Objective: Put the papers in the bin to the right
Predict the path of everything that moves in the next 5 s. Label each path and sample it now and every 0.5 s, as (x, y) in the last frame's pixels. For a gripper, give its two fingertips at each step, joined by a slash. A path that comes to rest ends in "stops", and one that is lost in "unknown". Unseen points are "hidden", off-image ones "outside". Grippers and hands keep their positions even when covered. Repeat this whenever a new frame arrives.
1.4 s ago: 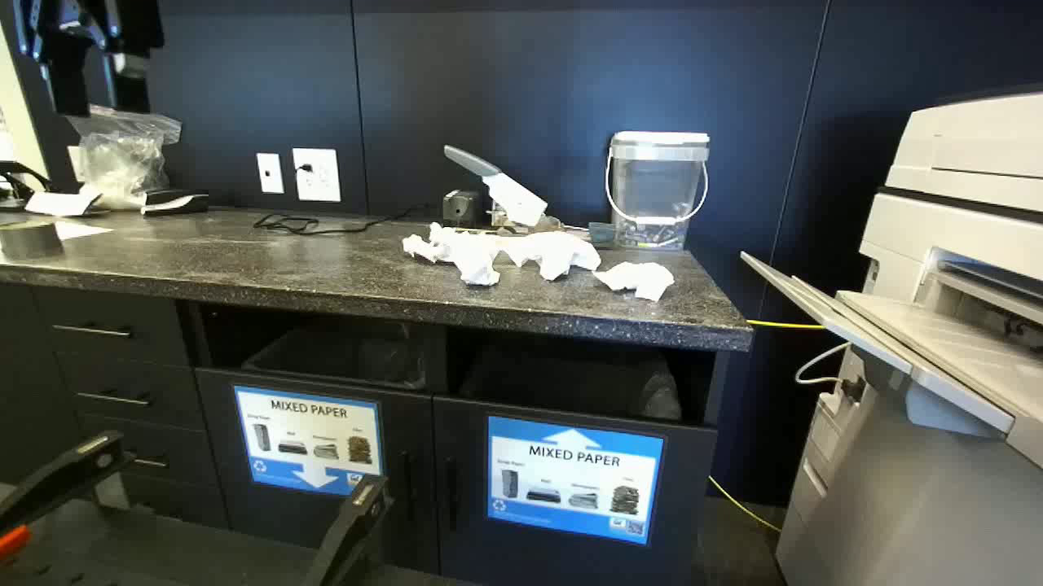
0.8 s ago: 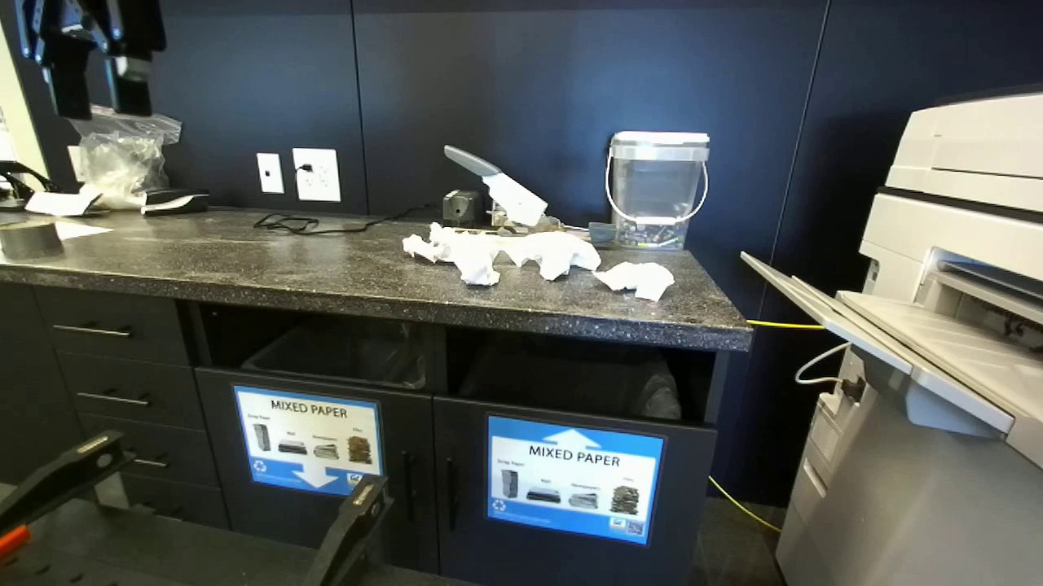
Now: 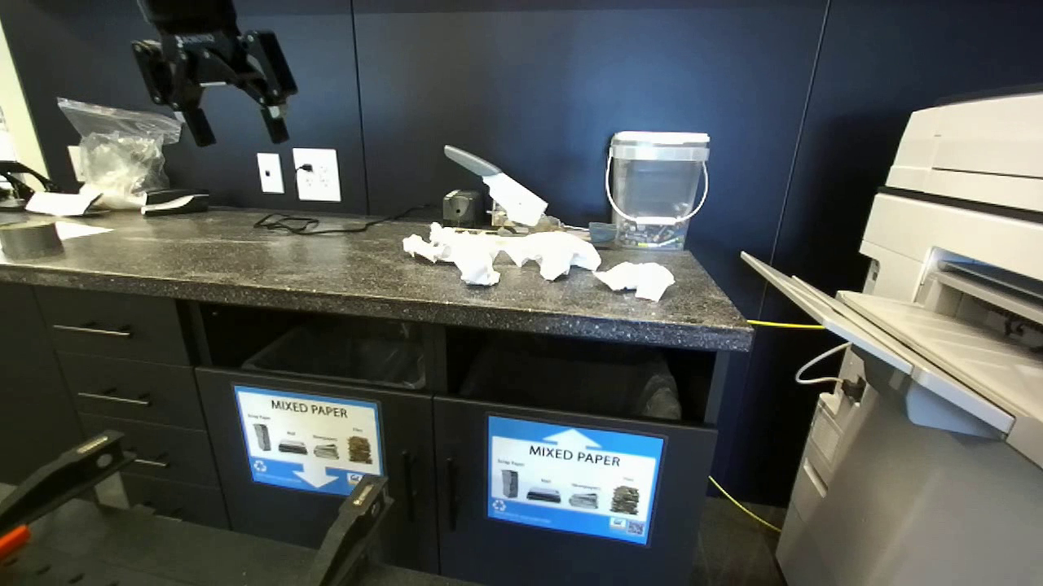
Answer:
crumpled white paper: (437, 244) (437, 244) (437, 244) (437, 244) (437, 244) (437, 244) (436, 245) (437, 247) (443, 246) (426, 246) (406, 251)
gripper: (283, 140)/(215, 144) (376, 182)/(315, 183) (412, 193)/(361, 189) (424, 193)/(378, 192) (442, 221)/(398, 227) (465, 220)/(423, 230) (463, 235)/(420, 243) (463, 252)/(425, 260) (453, 253)/(439, 256) (432, 258)/(426, 259) (408, 264)/(401, 265)

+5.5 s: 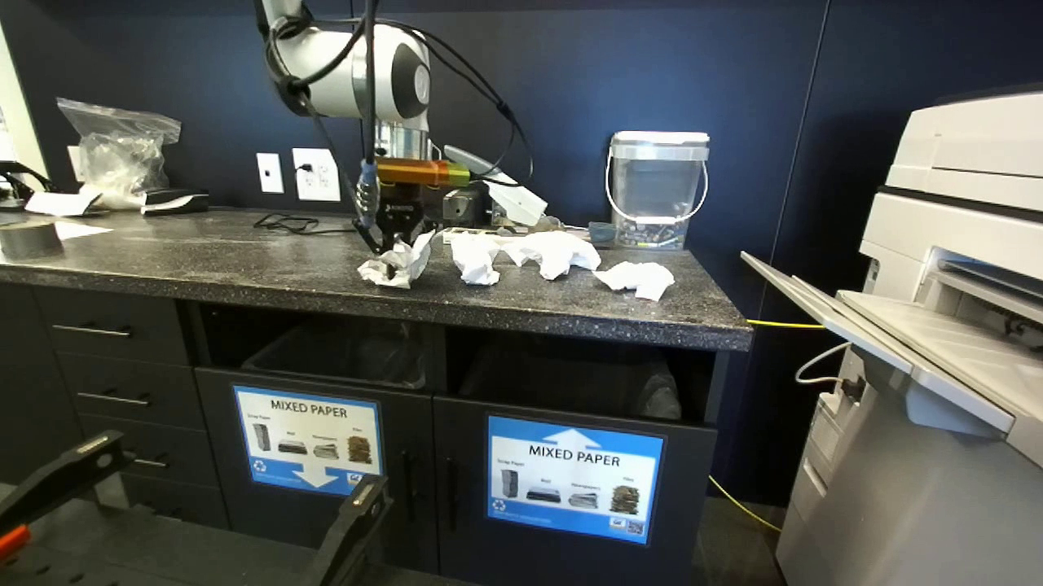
crumpled white paper: (396, 262) (403, 275) (414, 309) (430, 343) (454, 377) (466, 396) hidden hidden hidden hidden hidden
gripper: (403, 278)/(395, 278) (411, 283)/(402, 284) (421, 312)/(410, 313) (438, 361)/(428, 361) (462, 399)/(454, 399) (492, 396)/(484, 395) (498, 371)/(491, 370) (499, 383)/(492, 381) (512, 370)/(505, 369) (508, 371)/(501, 369) (522, 373)/(490, 368)

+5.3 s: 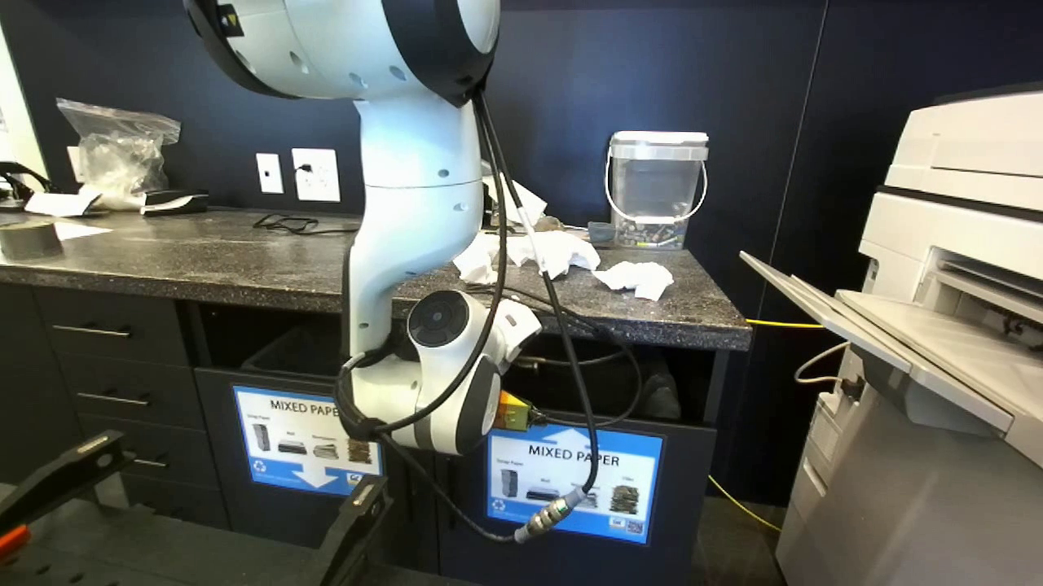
gripper: (532, 374)/(487, 370) (523, 373)/(477, 375) (521, 368)/(473, 375) (530, 361)/(477, 372) (522, 324)/(462, 340) (531, 227)/(473, 246) (497, 218)/(441, 227) (511, 234)/(461, 242) (514, 256)/(466, 263) (517, 264)/(469, 271) (513, 271)/(475, 276)

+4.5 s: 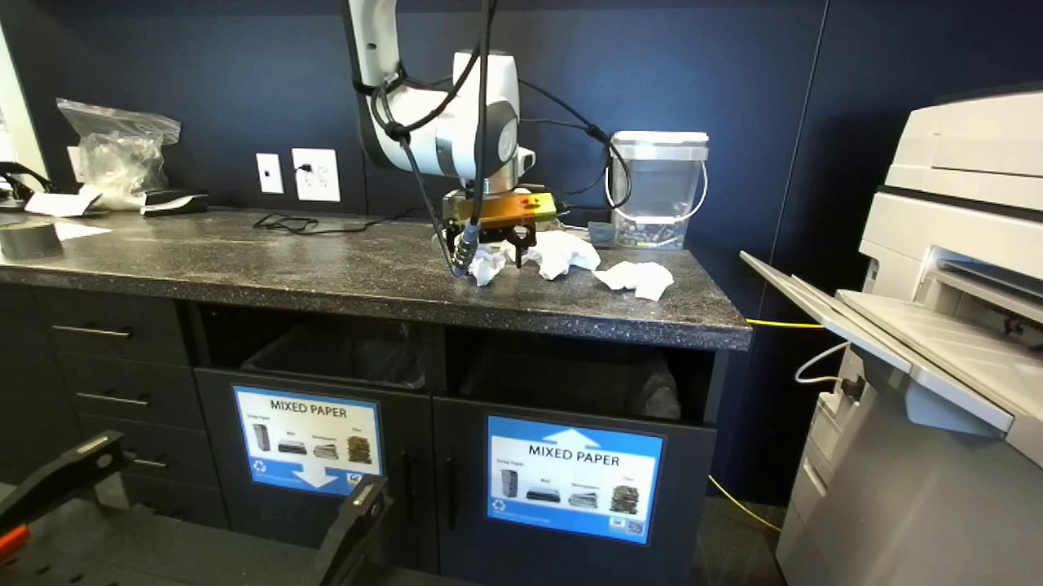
crumpled white paper: (484, 262) (487, 262) (484, 262) (481, 267) (470, 291) (459, 316) (448, 342) hidden hidden hidden hidden
gripper: (517, 265)/(469, 272) (512, 271)/(476, 276) (501, 275)/(486, 277) (503, 283)/(495, 285) (506, 300)/(498, 302) (488, 331)/(479, 333) (472, 357)/(462, 357) (472, 384)/(464, 384) (482, 380)/(475, 379) (495, 380)/(489, 379) (510, 386)/(504, 384)

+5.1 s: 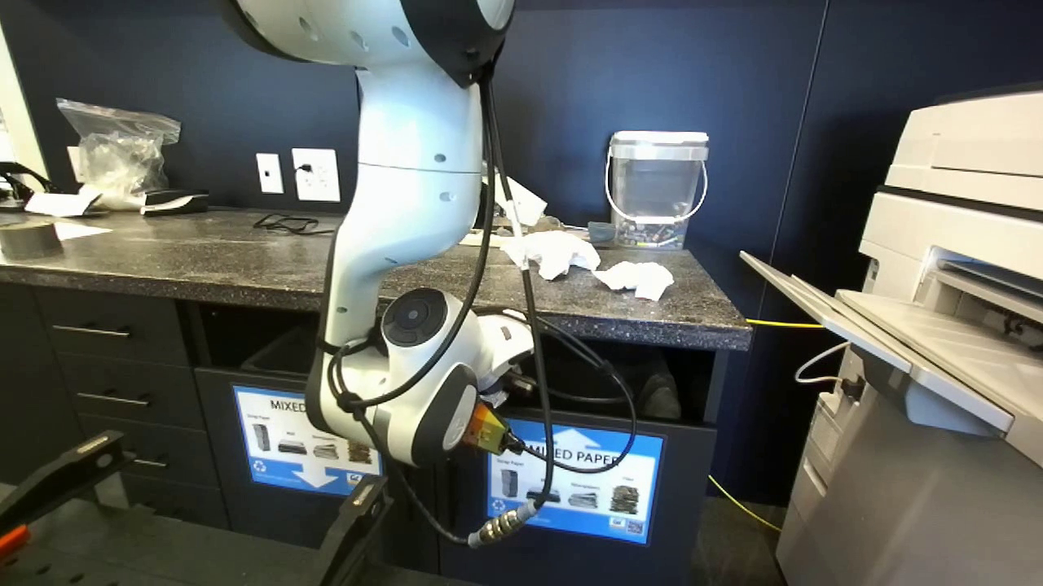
gripper: (512, 387)/(506, 385) (518, 374)/(512, 372) (517, 376)/(510, 374) (523, 379)/(499, 372) (533, 381)/(491, 369) (540, 374)/(496, 366) (531, 385)/(482, 382) (535, 371)/(478, 375) (554, 281)/(493, 294) (552, 200)/(495, 208) (566, 202)/(515, 204)

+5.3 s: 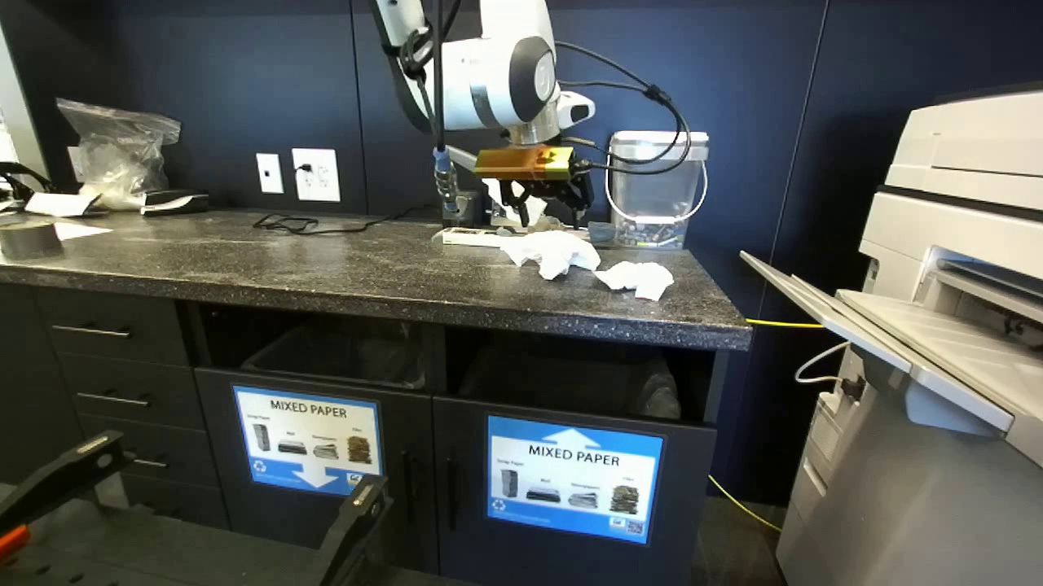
large crumpled white paper: (551, 252) (551, 252) (553, 252) (556, 252) (553, 252) (540, 255) (517, 270) (480, 296) (452, 327) (440, 363) (466, 386)
gripper: (576, 225)/(528, 224) (582, 247)/(538, 242) (587, 261)/(545, 255) (583, 265)/(552, 260) (567, 265)/(558, 264) (548, 267)/(542, 267) (536, 280)/(529, 280) (508, 300)/(501, 300) (456, 352)/(447, 352) (453, 379)/(445, 379) (477, 403)/(470, 402)

